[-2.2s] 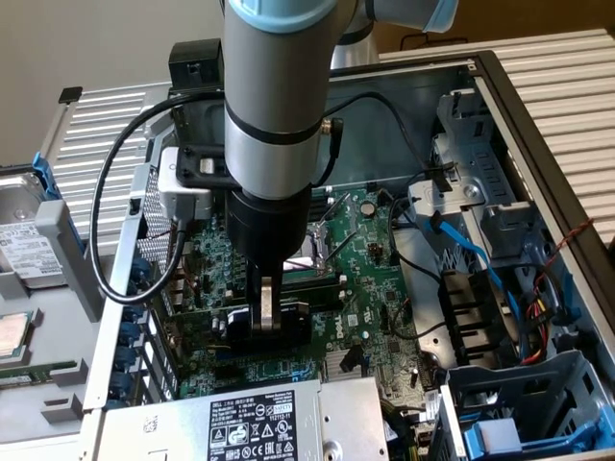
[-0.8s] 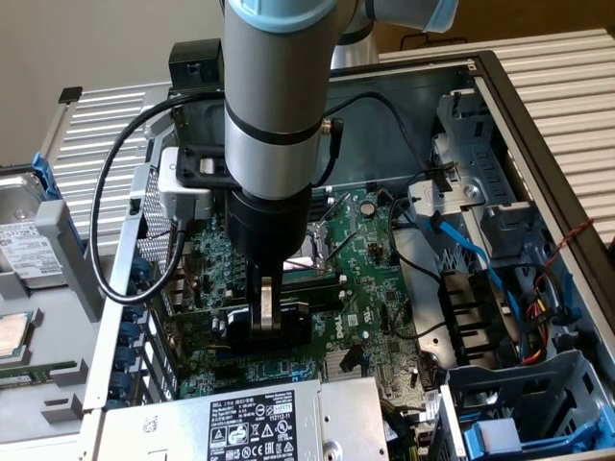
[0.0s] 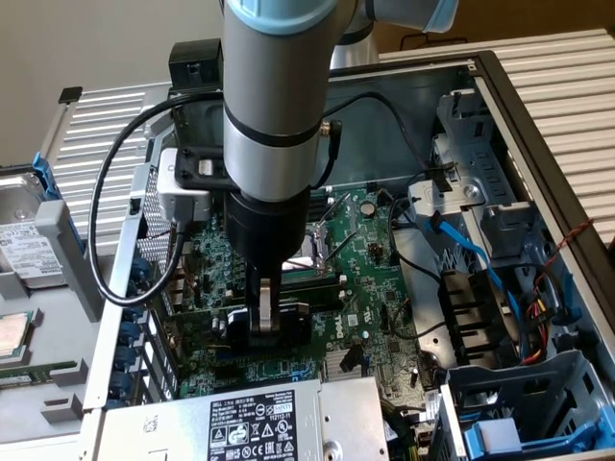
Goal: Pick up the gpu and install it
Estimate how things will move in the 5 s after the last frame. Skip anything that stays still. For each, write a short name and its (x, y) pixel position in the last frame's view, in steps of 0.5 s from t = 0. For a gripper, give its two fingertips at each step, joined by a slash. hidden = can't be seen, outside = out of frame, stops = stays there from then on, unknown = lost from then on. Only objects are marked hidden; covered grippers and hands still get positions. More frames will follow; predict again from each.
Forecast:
black two-finger gripper: (264, 352)/(265, 318) (264, 354)/(266, 315) (264, 356)/(266, 313) (263, 358)/(266, 311) (263, 357)/(265, 309) (261, 347)/(264, 298) (258, 334)/(261, 285) (256, 321)/(259, 272) (256, 319)/(258, 269) (256, 318)/(258, 270) (256, 313)/(258, 275)

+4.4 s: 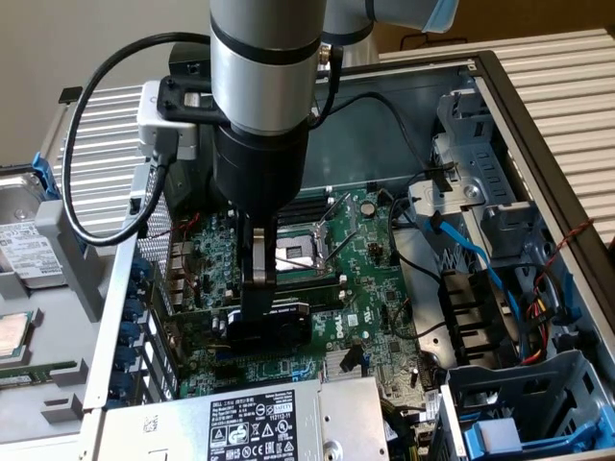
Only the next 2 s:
black two-finger gripper: (256, 319)/(258, 269) (256, 314)/(258, 274) (257, 309)/(258, 279) (257, 304)/(258, 284) (258, 299)/(258, 289)

